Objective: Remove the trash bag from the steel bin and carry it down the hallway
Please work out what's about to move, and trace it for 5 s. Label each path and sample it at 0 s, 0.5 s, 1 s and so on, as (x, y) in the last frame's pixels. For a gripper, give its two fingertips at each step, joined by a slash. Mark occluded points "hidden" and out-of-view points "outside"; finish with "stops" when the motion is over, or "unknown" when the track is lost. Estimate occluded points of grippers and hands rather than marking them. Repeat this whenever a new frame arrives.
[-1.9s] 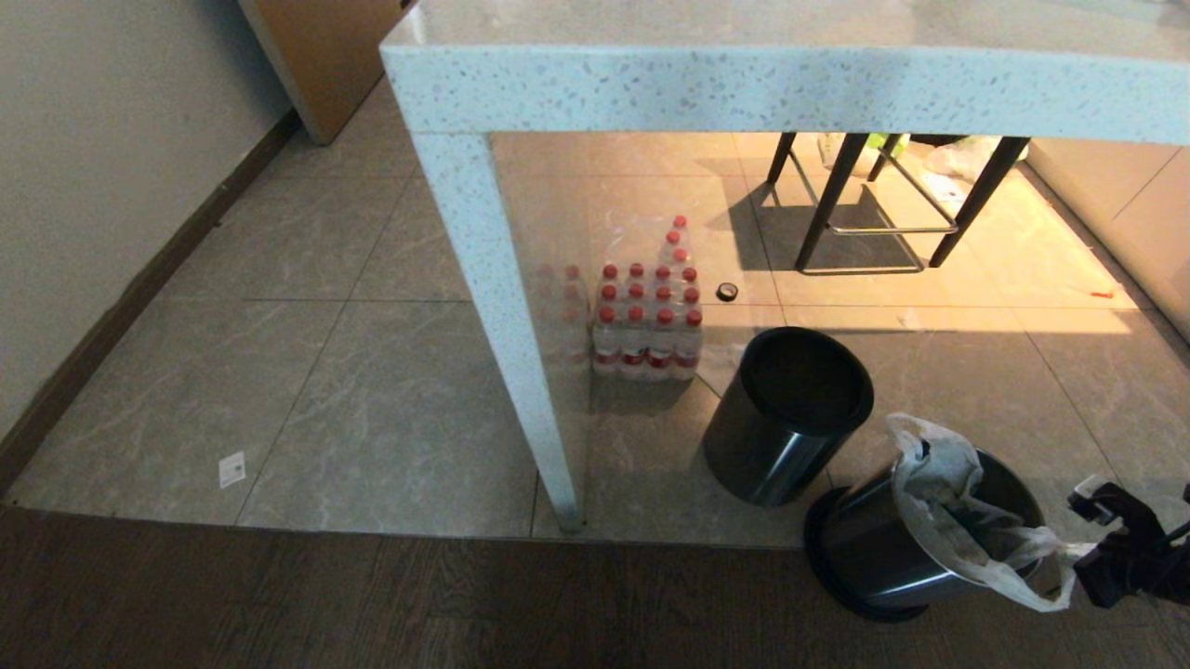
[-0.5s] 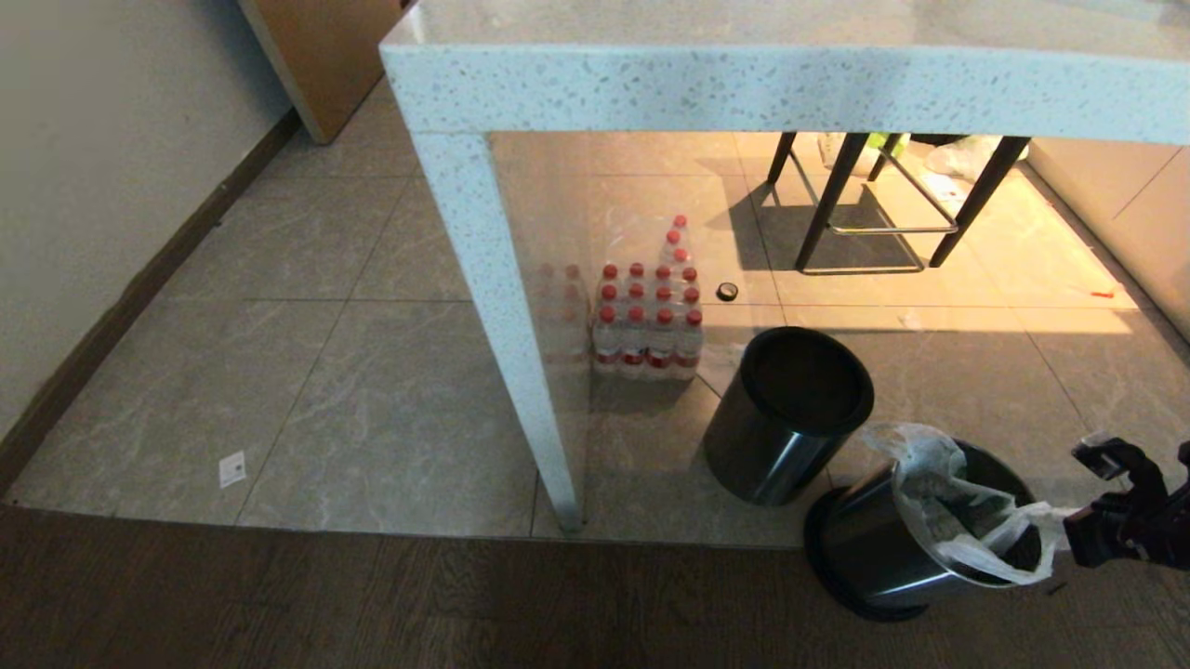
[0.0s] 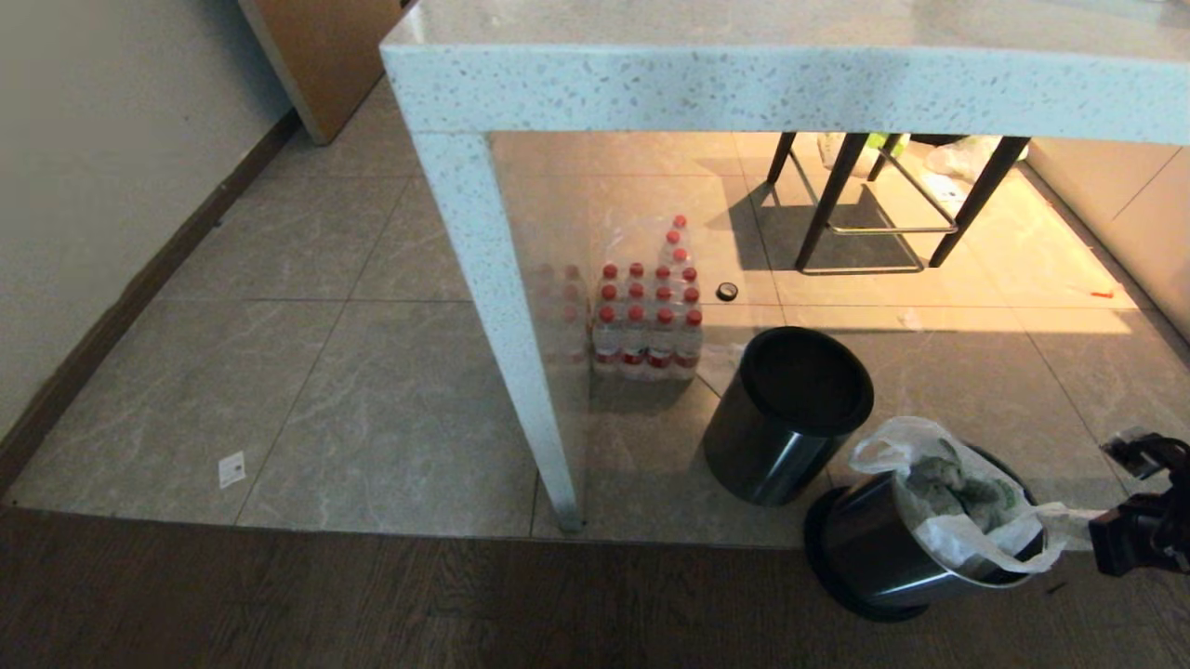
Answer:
white plastic trash bag with green print: (965, 498) (970, 495) (993, 489) (1017, 484) (971, 536) (920, 592) (878, 647) (956, 603) (944, 607) (973, 607) (944, 618)
robot's right gripper: (1052, 521)/(1053, 520) (1066, 513)/(1067, 512) (1094, 477)/(1095, 476) (1145, 417)/(1146, 416) (1158, 398)/(1159, 396) (1097, 541)/(1097, 538) outside outside outside outside outside

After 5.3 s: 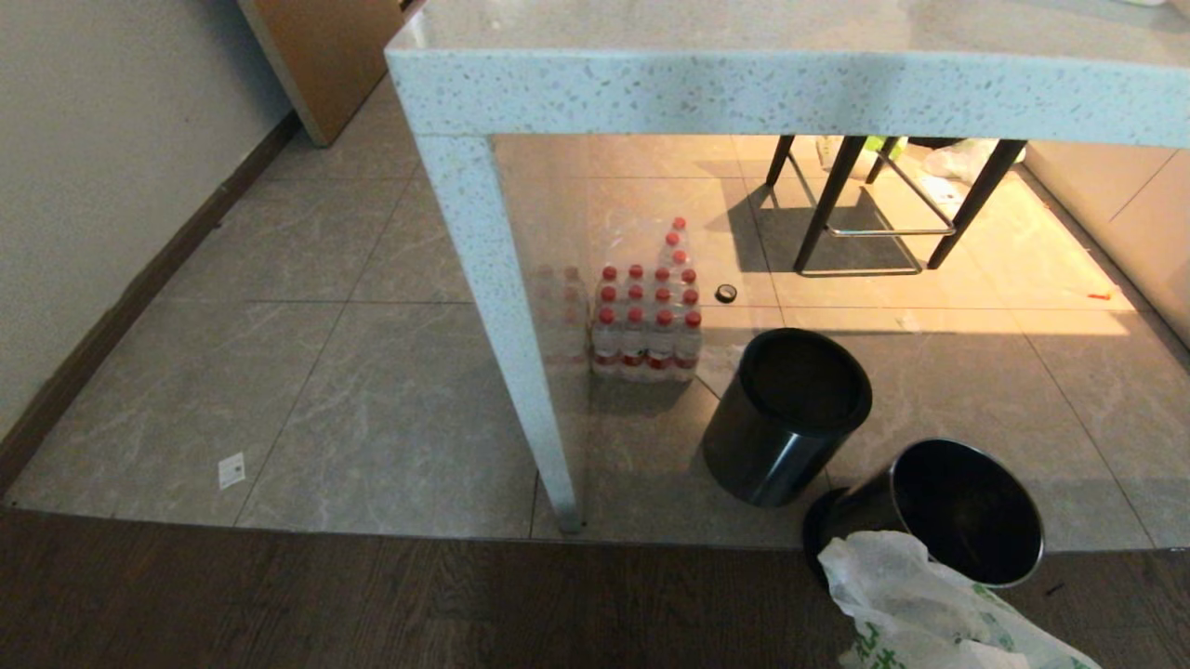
white plastic trash bag with green print: (943, 623) (967, 607) (990, 601) (1014, 595) stops

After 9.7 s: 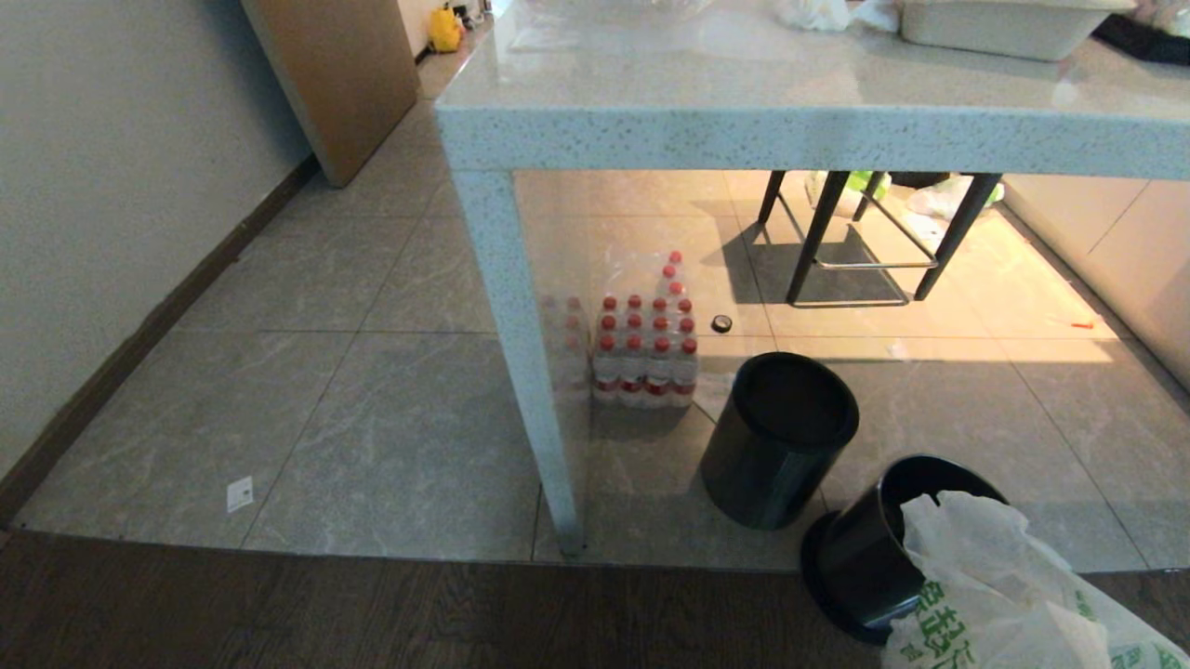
white plastic trash bag with green print: (1015, 600) (1024, 614) (1036, 619) (1035, 621) (1037, 623) (1038, 623) (1033, 627) (1027, 632) (1066, 627) stops

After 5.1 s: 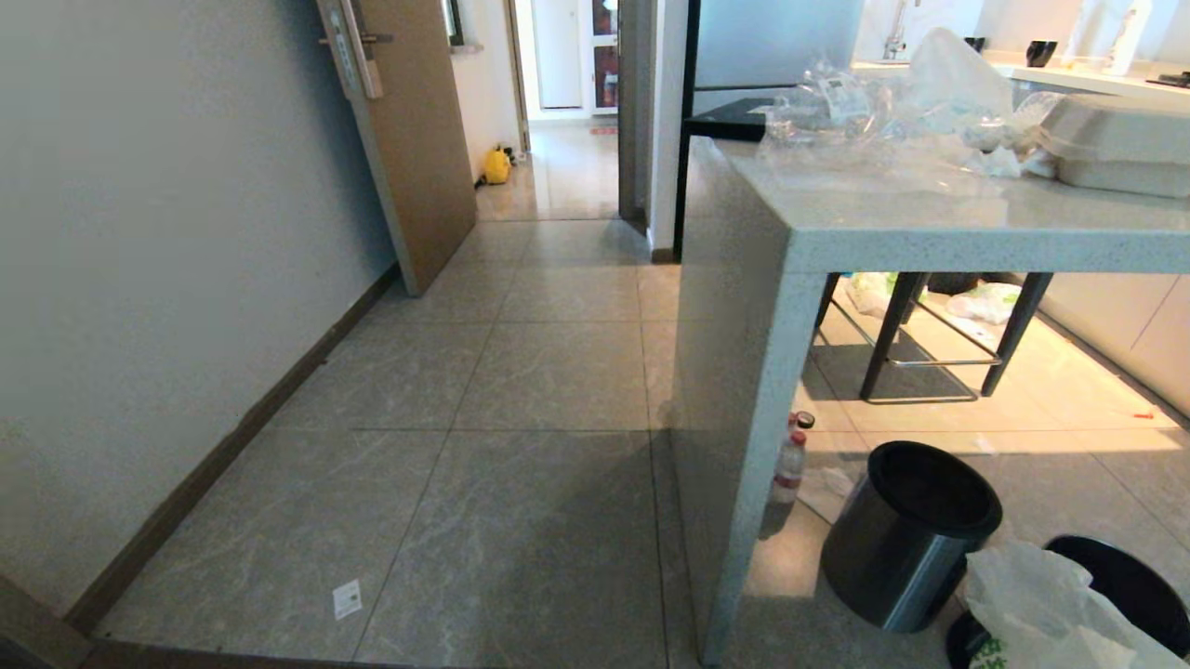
white plastic trash bag with green print: (1067, 630) (1043, 630) (1040, 630) (1047, 630) (1041, 629) (1036, 628) (1040, 630) (1044, 631) (1015, 630) (1059, 630) (1021, 628)

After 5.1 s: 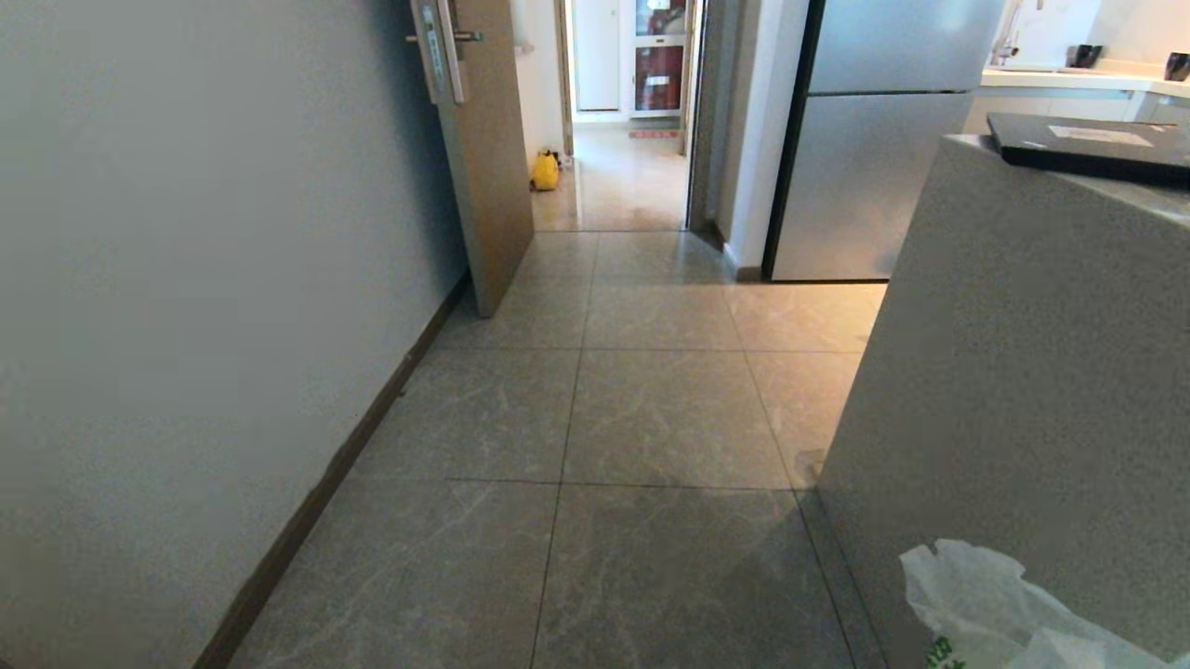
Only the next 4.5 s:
white plastic trash bag with green print: (1013, 628) (1016, 632) (1018, 632) (1029, 631) stops

